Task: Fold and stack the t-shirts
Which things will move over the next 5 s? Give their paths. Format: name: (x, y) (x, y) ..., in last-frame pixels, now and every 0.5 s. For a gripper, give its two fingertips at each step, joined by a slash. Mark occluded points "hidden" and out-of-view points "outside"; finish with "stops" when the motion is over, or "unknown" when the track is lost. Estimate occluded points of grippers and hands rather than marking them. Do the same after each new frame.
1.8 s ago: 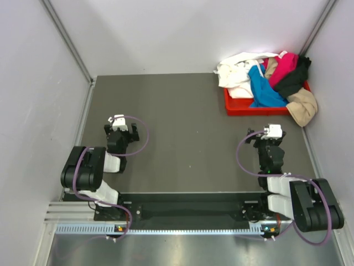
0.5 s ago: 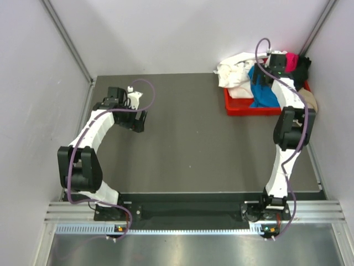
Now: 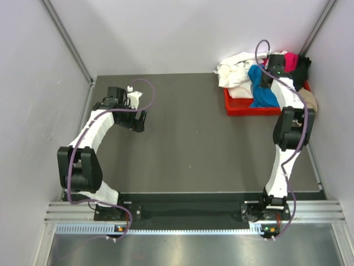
blue t-shirt: (263, 89) (255, 77) (205, 110) (183, 137) (183, 140) (183, 140) (181, 140) (173, 122) (166, 102) (158, 81) (156, 62)
beige t-shirt: (302, 106) (287, 112) (287, 112) (287, 112) (287, 112) (287, 112) (287, 112) hidden (287, 112) stops
robot's left gripper: (128, 124)/(143, 130) (125, 122)/(141, 128) (110, 120)/(128, 124) (97, 118)/(116, 121) (107, 134)/(121, 137) (116, 140)/(128, 141) (122, 140)/(122, 140) (100, 105)/(100, 105) (62, 88)/(62, 88) (81, 75)/(81, 75) (76, 44)/(76, 44)
robot's right gripper: (263, 85)/(263, 85) (271, 34)/(271, 34) (199, 52)/(199, 52) (134, 124)/(144, 118) (169, 131)/(179, 126) (165, 163)/(175, 158) (176, 153)/(176, 153) (190, 107)/(190, 107) (236, 83)/(236, 83) (220, 54)/(220, 54) (222, 21)/(222, 21)

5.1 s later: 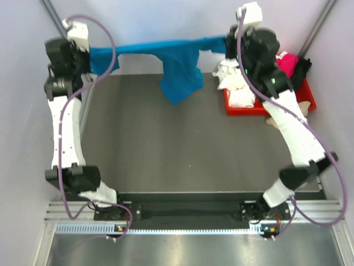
blue t-shirt: (164, 61) (158, 118) (156, 123) (157, 124) (158, 125) (159, 133) (159, 135) (159, 135) (161, 135) (161, 137) (163, 130)
robot's left gripper: (84, 59)/(84, 59) (113, 149)/(113, 149) (98, 157)/(111, 169) (94, 156)/(107, 166) (100, 160)/(101, 161) (93, 175)/(97, 178) (94, 166)/(102, 174) (99, 175)/(103, 178) (98, 164)/(103, 168) (102, 174)/(102, 174) (80, 141)/(80, 141)
robot's right gripper: (225, 38)/(226, 38) (201, 156)/(201, 156) (185, 172)/(200, 164) (205, 156)/(219, 154) (214, 162)/(214, 162) (218, 169)/(218, 169) (220, 171)/(220, 171) (221, 170)/(221, 170) (222, 172)/(222, 172) (223, 171)/(223, 171) (228, 151)/(228, 151)

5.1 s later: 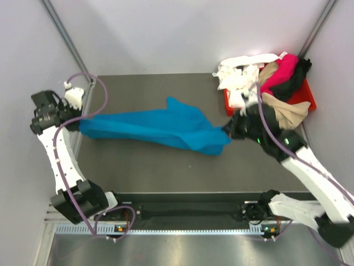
blue t-shirt: (163, 127) (151, 75) (158, 79) (161, 116) (159, 130) (160, 135) (161, 134) (161, 134) (160, 133) (162, 138) (164, 145)
robot's left gripper: (79, 124)/(79, 124) (66, 52)/(66, 52) (78, 73)/(78, 73) (89, 153)/(89, 153) (91, 169)/(91, 169) (95, 155)/(95, 155) (88, 150)/(101, 152) (93, 161)/(104, 168) (96, 161)/(100, 163) (98, 166)/(98, 166) (86, 143)/(100, 153)
robot's right gripper: (223, 128)/(223, 128) (219, 27)/(219, 27) (233, 63)/(233, 63) (226, 162)/(226, 162) (217, 158)/(217, 158) (211, 134)/(211, 134) (206, 126)/(217, 124) (214, 145)/(224, 145) (220, 156)/(220, 156) (226, 168)/(227, 168) (225, 149)/(237, 151)

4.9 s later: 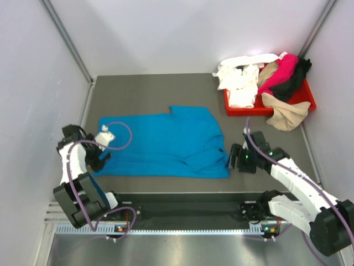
blue t-shirt: (164, 145) (164, 145) (164, 145) (164, 145) (164, 145) (164, 147) (165, 154) (165, 156) (165, 156) (165, 156) (163, 151)
robot's left gripper: (90, 155)/(103, 168) (88, 129)/(102, 128) (91, 124)/(105, 121) (97, 122)/(108, 120) (106, 123)/(106, 123) (103, 128)/(103, 128) (101, 145)/(101, 145) (97, 142)/(97, 142) (92, 143)/(100, 146) (95, 133)/(106, 136) (105, 144)/(105, 144)
robot's right gripper: (226, 167)/(239, 170) (205, 102)/(214, 101) (199, 108)/(205, 107) (200, 111)/(200, 111) (202, 110)/(202, 110) (208, 117)/(208, 117) (215, 149)/(215, 149) (214, 150)/(214, 150) (214, 155)/(224, 156) (214, 133)/(223, 134) (206, 122)/(207, 122)

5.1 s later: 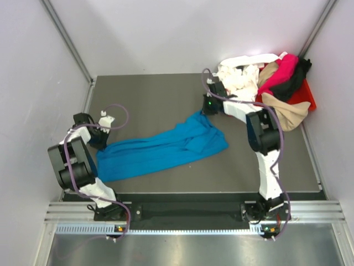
blue t-shirt: (163, 150) (169, 136) (170, 140) (170, 140) (171, 138) (173, 134) (173, 134) (173, 134) (174, 137) (176, 139) (177, 139)
robot's left gripper: (106, 147)/(106, 147) (137, 166)/(137, 166) (134, 173)/(137, 178) (125, 153)/(132, 160) (132, 166)/(138, 174) (144, 160)/(149, 169) (141, 158)/(146, 167) (141, 159)/(146, 169) (148, 162)/(151, 172) (152, 179)/(144, 195) (152, 188)/(149, 193)
robot's right gripper: (201, 114)/(201, 114) (185, 92)/(185, 92) (183, 88)/(196, 90) (209, 99)/(217, 101) (209, 106)/(209, 106) (194, 87)/(200, 89) (191, 108)/(205, 110) (175, 180)/(188, 180) (187, 186)/(187, 186) (187, 187)/(193, 188) (188, 190)/(190, 190)

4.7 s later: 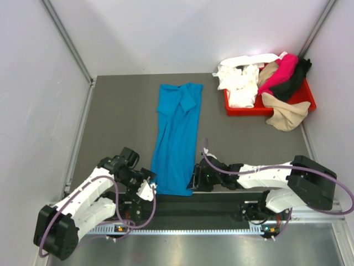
blue t-shirt: (176, 139) (177, 139) (178, 125) (179, 117) (179, 117) (179, 117) (179, 117) (178, 122) (180, 131) (182, 131) (183, 126)
robot's left gripper: (153, 181)/(144, 197) (153, 186)/(153, 186) (162, 131)/(162, 131) (161, 116)/(161, 116) (154, 105)/(157, 109) (160, 140)/(161, 150) (165, 147)/(164, 151) (160, 147)/(160, 147) (152, 165)/(152, 166) (160, 127)/(160, 127) (168, 106)/(168, 106)
robot's right gripper: (187, 187)/(194, 189) (193, 189)/(193, 189) (196, 136)/(196, 136) (196, 119)/(198, 120) (203, 121)/(214, 123) (193, 149)/(204, 150) (192, 148)/(194, 149) (194, 149)/(194, 149) (192, 170)/(193, 170) (203, 135)/(203, 135) (206, 116)/(206, 116)

